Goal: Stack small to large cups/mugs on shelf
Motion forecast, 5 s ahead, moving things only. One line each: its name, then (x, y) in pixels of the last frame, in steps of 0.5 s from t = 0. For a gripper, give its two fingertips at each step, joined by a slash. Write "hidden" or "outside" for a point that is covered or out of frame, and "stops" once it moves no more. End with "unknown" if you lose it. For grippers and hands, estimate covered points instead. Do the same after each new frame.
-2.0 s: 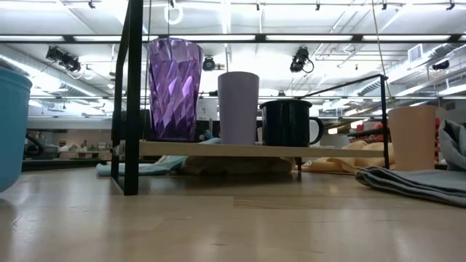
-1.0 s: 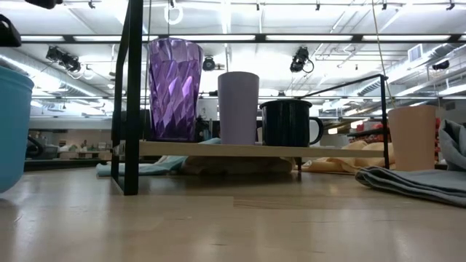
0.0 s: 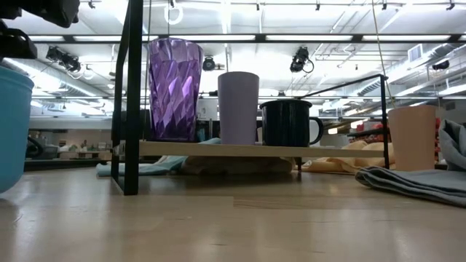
blue plastic mug: (10, 130) (10, 130) (10, 130) hidden (10, 15) hidden hidden (224, 2) (238, 4) (235, 7) (240, 6)
robot's left gripper: outside outside outside outside outside outside (177, 6)/(178, 6) (202, 3)/(202, 3) (221, 3)/(222, 2) (218, 15)/(218, 14) (225, 11)/(226, 10)

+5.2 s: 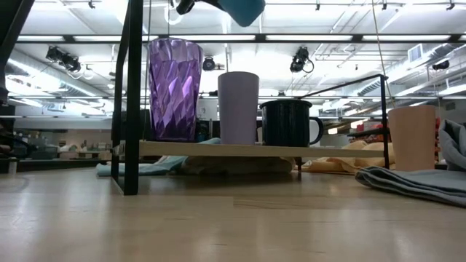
blue plastic mug: (242, 5) (241, 6) (246, 7) (253, 6) hidden hidden hidden hidden (345, 52) (346, 62) (347, 72)
robot's left gripper: (226, 10)/(226, 9) (226, 9)/(227, 9) (229, 8)/(229, 8) outside outside outside outside outside stops
robot's right gripper: outside outside outside outside outside outside outside outside/(316, 0) (315, 48)/(315, 49) (309, 77)/(310, 77) (306, 49)/(306, 49)

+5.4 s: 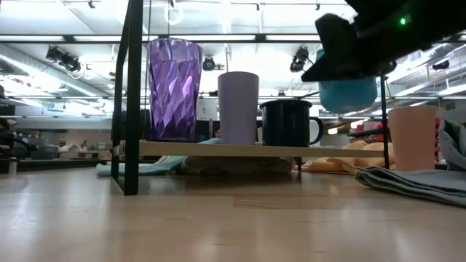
blue plastic mug: (347, 80) (345, 104) (344, 116) (342, 117) (341, 117) (340, 118) (337, 119) (333, 119) (332, 119) stops
robot's right gripper: (305, 79)/(306, 79) (304, 105)/(304, 105) (303, 116)/(303, 116) (300, 118)/(301, 118) (298, 120)/(299, 120) (299, 120)/(299, 120) (296, 122)/(297, 122) (292, 130)/(296, 130) (292, 130)/(297, 130) (290, 122)/(295, 122) (289, 123)/(295, 123)

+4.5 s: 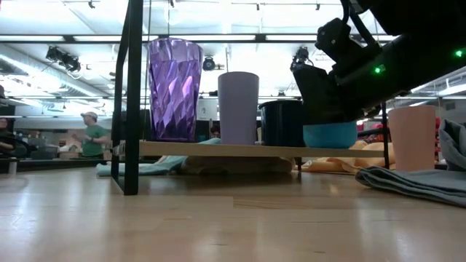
robot's right gripper: (290, 122)/(295, 122) (289, 123)/(295, 123) (283, 119)/(293, 120) (289, 123)/(299, 123) (293, 120)/(302, 122) (307, 110)/(316, 111) (311, 108)/(319, 110) (335, 83)/(340, 89) outside outside/(342, 2) outside

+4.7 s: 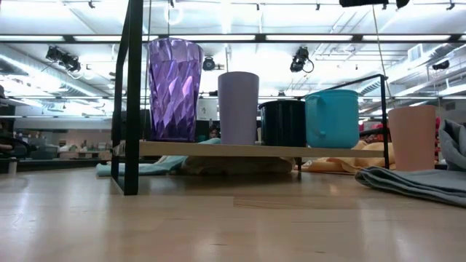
robot's right gripper: (341, 4)/(343, 6) outside (296, 14)/(298, 16) (271, 60)/(272, 62) (264, 90)/(269, 94) (271, 110)/(277, 113) (275, 109)/(282, 113) (273, 103)/(280, 106) (274, 123)/(281, 125) (271, 130)/(277, 132) (271, 133)/(278, 135)

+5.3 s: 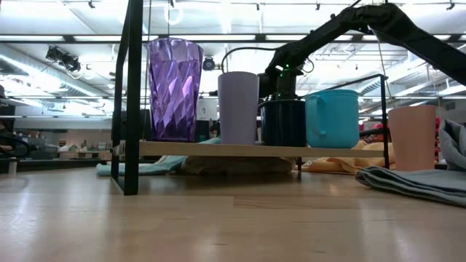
beige cup: (269, 145) (268, 142) (267, 129) (272, 74) (242, 0) (248, 23) (256, 44) (264, 65) (267, 85) (263, 94) (263, 95)
robot's right gripper: (275, 143)/(282, 144) (274, 143)/(275, 143) (274, 131)/(274, 131) (276, 74)/(276, 74) outside (254, 25)/(254, 25) (263, 58)/(263, 58) (271, 65)/(271, 65) (278, 87)/(278, 87) (270, 91)/(270, 91) (271, 91)/(271, 91)

